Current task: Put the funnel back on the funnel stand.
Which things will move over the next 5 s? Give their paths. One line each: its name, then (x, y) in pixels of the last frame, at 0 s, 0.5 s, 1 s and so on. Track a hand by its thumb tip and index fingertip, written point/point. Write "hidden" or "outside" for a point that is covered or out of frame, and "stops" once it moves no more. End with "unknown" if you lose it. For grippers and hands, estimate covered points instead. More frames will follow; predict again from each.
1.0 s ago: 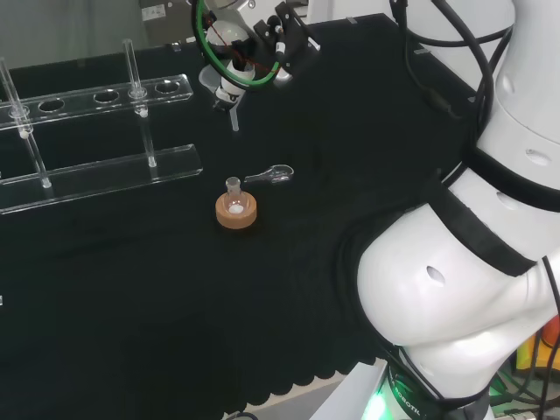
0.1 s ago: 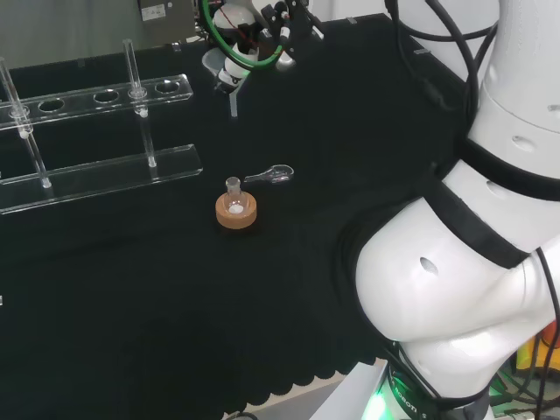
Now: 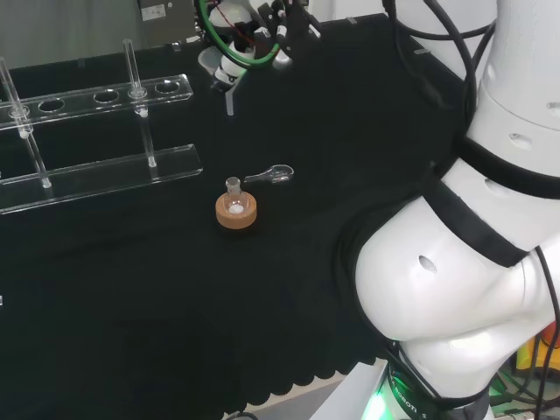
translucent plastic funnel: (223, 73) (209, 45) (198, 32) (184, 32) (176, 35) (170, 36) (166, 37) (165, 42) (164, 45) (166, 52) (168, 59)
five-fingered robot hand: (217, 87)/(232, 68) (204, 60)/(218, 41) (193, 47)/(207, 29) (178, 47)/(193, 28) (170, 49)/(184, 31) (165, 50)/(179, 31) (161, 51)/(175, 33) (160, 55)/(174, 37) (159, 58)/(173, 40) (160, 65)/(175, 47) (162, 73)/(177, 54)

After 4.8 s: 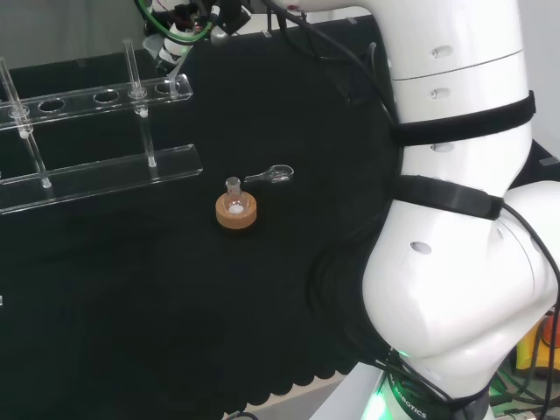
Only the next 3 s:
translucent plastic funnel: (167, 57) (169, 62) (170, 66) (170, 66) (165, 82) stops
five-fingered robot hand: (162, 70)/(177, 52) (163, 78)/(178, 57) (164, 85)/(178, 62) (167, 86)/(182, 64) (169, 84)/(186, 64) (173, 74)/(192, 53) (175, 68)/(196, 47)

